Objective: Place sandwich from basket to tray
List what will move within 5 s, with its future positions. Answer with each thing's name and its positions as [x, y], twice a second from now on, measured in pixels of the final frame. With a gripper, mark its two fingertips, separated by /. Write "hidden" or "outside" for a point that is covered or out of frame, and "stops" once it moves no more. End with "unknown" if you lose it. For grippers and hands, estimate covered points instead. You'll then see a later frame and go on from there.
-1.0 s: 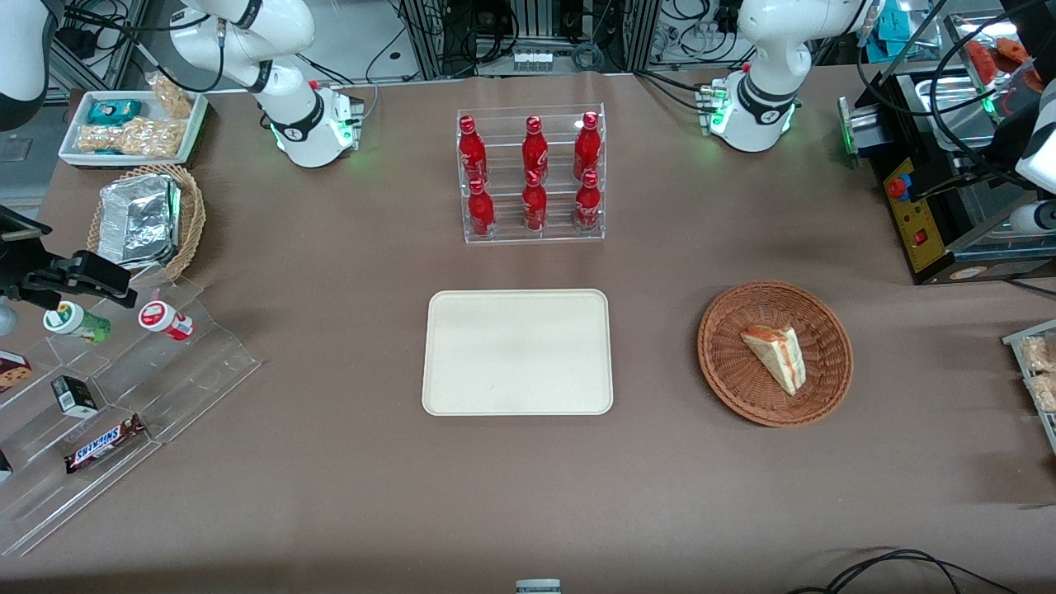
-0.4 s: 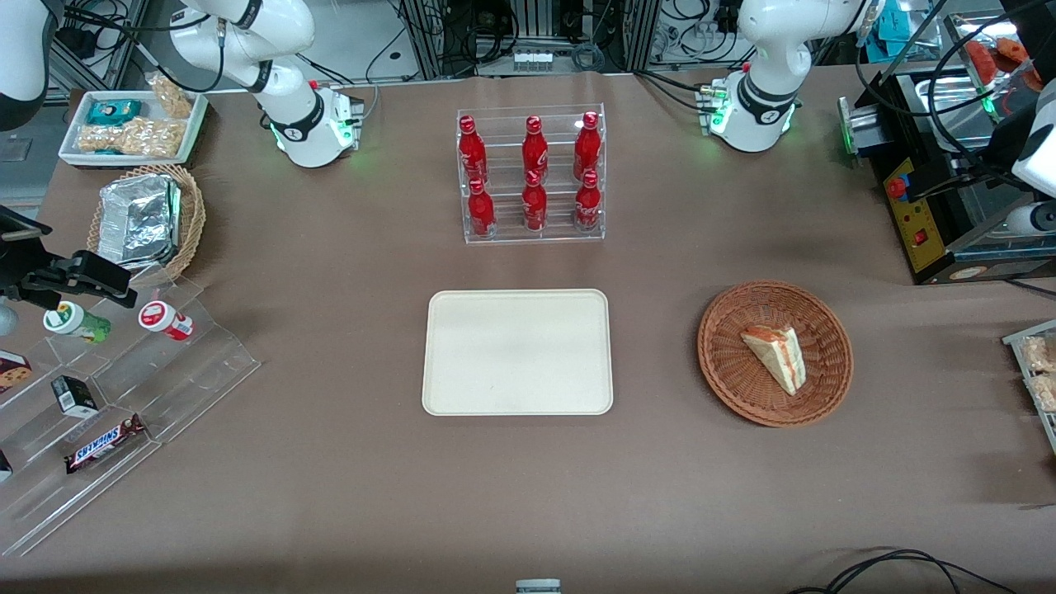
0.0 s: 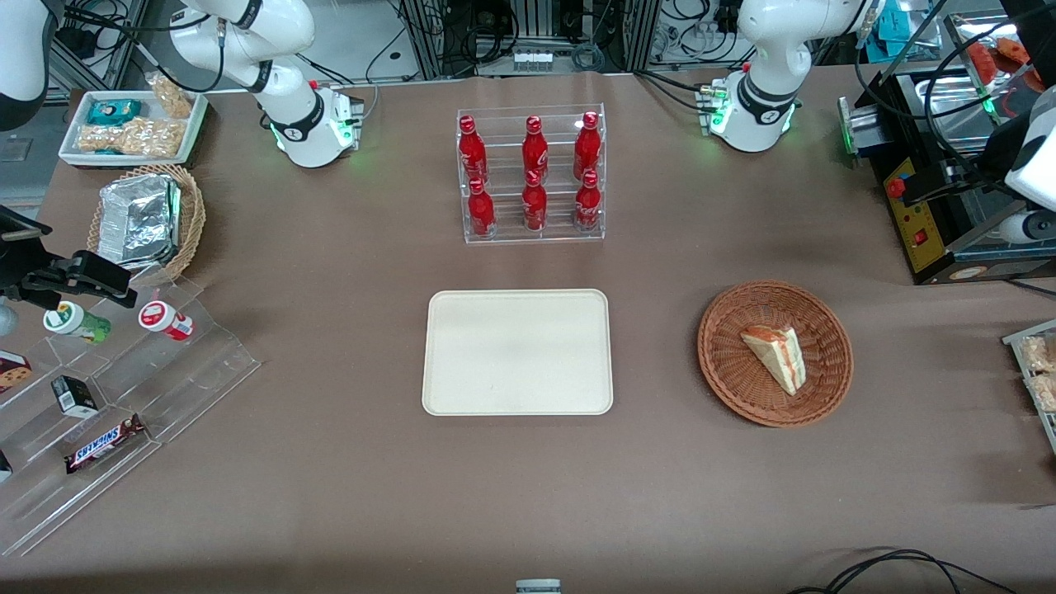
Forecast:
triangular sandwich: [777, 355] [777, 355] [777, 355] [777, 355] [777, 355] [777, 355] [777, 355] [774, 356] [753, 356] [670, 350] [569, 348]
gripper: [907, 200]/[978, 186] [880, 243]/[942, 227] [818, 318]/[865, 298] [801, 319]/[844, 296] [788, 324]/[831, 303] [772, 346]/[811, 323] [761, 352]/[796, 328] [772, 348]/[783, 340] [769, 345]/[775, 342] [666, 320]/[673, 318] [564, 321]/[571, 321]

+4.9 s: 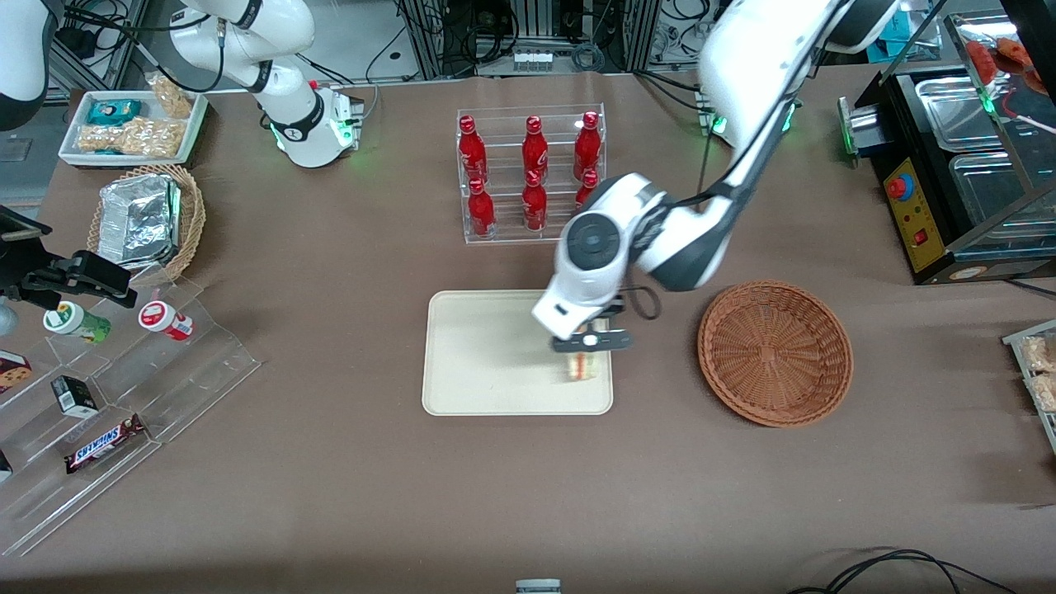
triangular sandwich: [579, 350] [529, 343] stops
gripper: [581, 320]/[589, 320] [527, 318]/[534, 318] [508, 325]/[531, 324] [506, 333]/[552, 327] [568, 319]/[622, 310] [740, 244]/[803, 236] [822, 226]/[889, 214] [918, 173]/[991, 165] [926, 158]/[998, 146] [915, 164]/[984, 145] [903, 167]/[970, 151]

